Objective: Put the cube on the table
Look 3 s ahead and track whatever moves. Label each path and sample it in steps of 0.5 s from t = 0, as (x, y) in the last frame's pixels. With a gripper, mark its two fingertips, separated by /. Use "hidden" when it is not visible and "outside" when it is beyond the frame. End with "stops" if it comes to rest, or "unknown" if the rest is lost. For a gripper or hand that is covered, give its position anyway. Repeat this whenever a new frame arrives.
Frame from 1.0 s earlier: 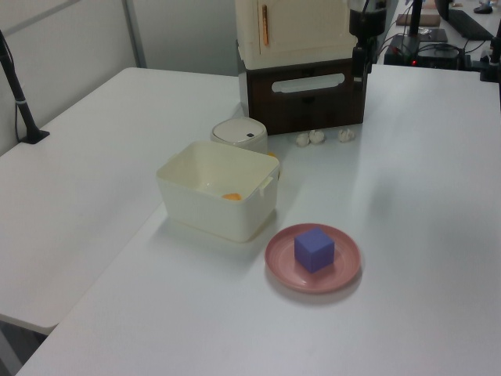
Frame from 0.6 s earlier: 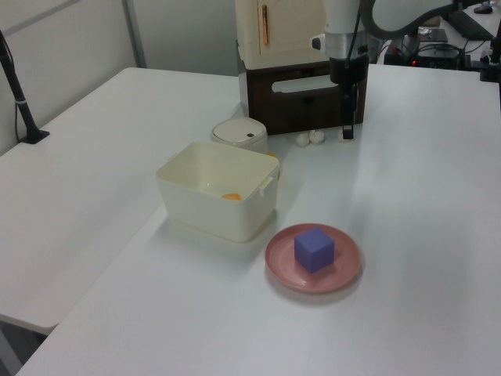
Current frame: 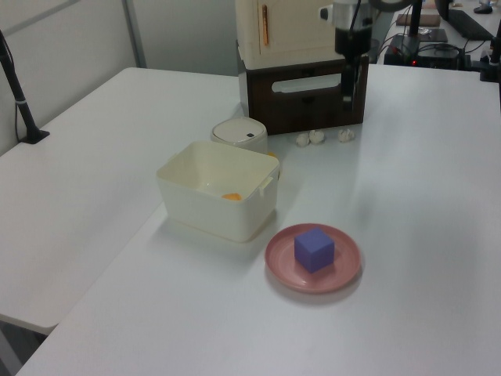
purple cube: (314, 250) (314, 250) (314, 250) (314, 246) (316, 222) (335, 170) (362, 169)
gripper: (353, 95)/(348, 110) (342, 149)/(350, 168) (323, 206)/(338, 230) (313, 235)/(328, 259) (318, 212)/(327, 229) (339, 158)/(343, 171) (348, 137)/(350, 157)

